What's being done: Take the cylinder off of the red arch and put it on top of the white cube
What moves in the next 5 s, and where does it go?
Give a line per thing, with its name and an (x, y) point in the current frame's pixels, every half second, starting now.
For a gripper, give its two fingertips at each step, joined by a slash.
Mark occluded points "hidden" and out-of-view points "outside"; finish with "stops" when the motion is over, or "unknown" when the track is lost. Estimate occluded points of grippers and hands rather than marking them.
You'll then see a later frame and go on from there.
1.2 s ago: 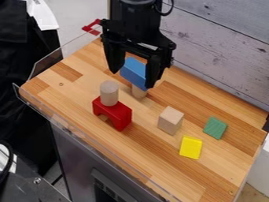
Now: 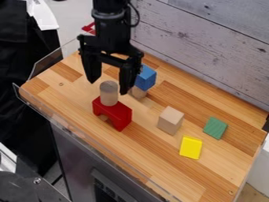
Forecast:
wooden cylinder: (109, 93) (109, 93) (108, 94) (138, 77) (159, 72) (165, 86) (169, 95) (170, 99) (171, 103) (172, 109) (171, 112)
black robot gripper: (92, 82)/(123, 94) (94, 89)/(119, 97) (95, 95)/(115, 101) (124, 78)/(145, 86) (144, 73)/(165, 81) (151, 85)/(171, 94) (156, 94)/(175, 103) (156, 98)/(176, 107) (157, 102)/(177, 111) (158, 107)/(178, 117) (154, 110)/(179, 122)

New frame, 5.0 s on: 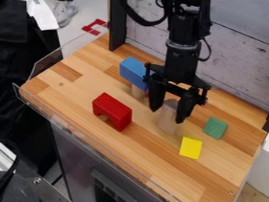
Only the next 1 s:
black robot gripper: (154, 110)/(179, 122) (147, 99)/(179, 115) (142, 70)/(178, 87)

